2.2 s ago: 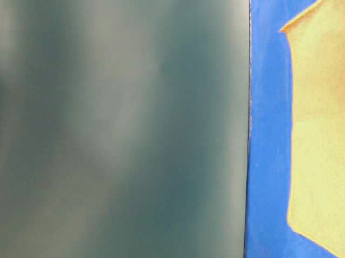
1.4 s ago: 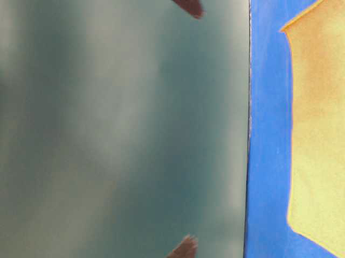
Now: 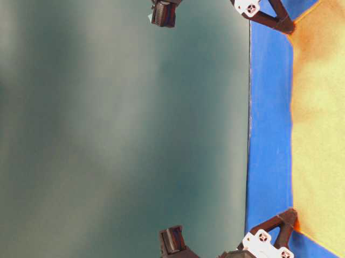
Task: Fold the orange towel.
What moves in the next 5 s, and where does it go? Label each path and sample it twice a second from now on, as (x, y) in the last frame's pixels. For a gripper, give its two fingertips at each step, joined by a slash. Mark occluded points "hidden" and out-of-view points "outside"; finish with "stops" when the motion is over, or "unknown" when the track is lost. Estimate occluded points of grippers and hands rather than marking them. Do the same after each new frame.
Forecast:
orange towel: (320, 128) (315, 128) (308, 129) (324, 84) (340, 38) (343, 30) (343, 30) (343, 30) (344, 32) (344, 35) (324, 126)
left gripper: (295, 212)/(292, 209) (266, 212)/(263, 210) (266, 215)/(262, 212) outside outside outside (339, 253)/(333, 248) (341, 240)/(318, 233) (344, 249)/(337, 242) (344, 255)/(344, 251) (312, 256)/(307, 252)
right gripper: (293, 30)/(290, 33) (272, 36)/(269, 39) (261, 33)/(257, 37) outside outside outside outside (315, 1)/(305, 3) outside outside (311, 1)/(307, 4)

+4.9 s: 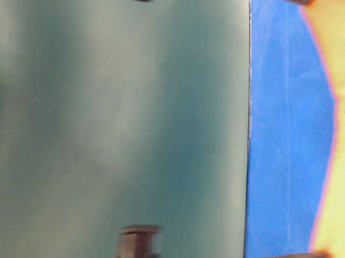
orange towel: (334, 126) (281, 126) (281, 130) (279, 113) (283, 84) (289, 64) (300, 50) (304, 71) (308, 85) (313, 94) (314, 97)
left gripper: (330, 256)/(325, 253) (231, 253)/(227, 248) (224, 230)/(219, 225) (224, 133)/(217, 127) (226, 64)/(219, 57) (259, 39)/(251, 32) (313, 25)/(305, 19) (340, 94)/(339, 89) (344, 141)/(341, 131) (344, 176)/(337, 159) (246, 244)/(233, 223)
right gripper: (311, 1)/(307, 4) outside (209, 26)/(205, 30) (197, 87)/(194, 90) (192, 106)/(189, 109) (204, 94)/(200, 97) (223, 81)/(220, 85) (238, 107)/(234, 111) (234, 116)/(231, 120) (226, 117)/(222, 121) (197, 76)/(194, 79)

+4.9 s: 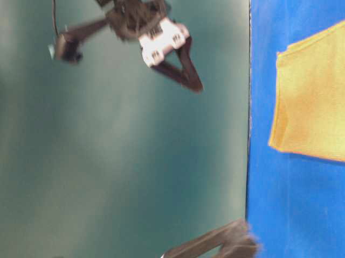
orange towel: (314, 97) (314, 97) (314, 97) (314, 97) (314, 97) (314, 97) (310, 98) (304, 101) (297, 102) (291, 99) (299, 95)
left gripper: (259, 246)/(244, 223) (200, 235)/(192, 227) (194, 226)/(187, 220) (208, 182)/(201, 179) (268, 143)/(264, 139) (282, 140)/(279, 137) (279, 143)/(277, 139) (266, 146)/(264, 143) (251, 147)/(248, 144) (241, 147)/(238, 143) (266, 155)/(262, 151)
right gripper: (202, 88)/(198, 91) (184, 31)/(180, 34) (192, 14)/(187, 18) (206, 34)/(202, 37) (275, 54)/(271, 58) (287, 55)/(284, 58) (281, 57)/(278, 61) (265, 63)/(262, 66) (250, 63)/(247, 67) (241, 53)/(237, 57) (257, 36)/(254, 40)

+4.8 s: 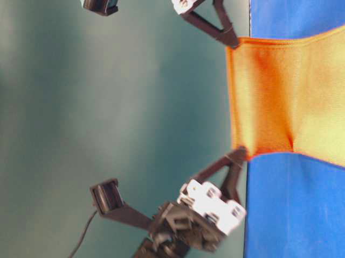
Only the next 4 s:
orange towel: (290, 96) (315, 91) (324, 92) stops
left gripper: (245, 152)/(242, 148) (305, 162)/(299, 156) (344, 168)/(342, 164) (344, 177)/(337, 164) outside outside outside outside outside
right gripper: (238, 44)/(234, 48) (294, 22)/(290, 26) (336, 24)/(331, 28) (344, 22)/(330, 26) outside outside outside outside outside

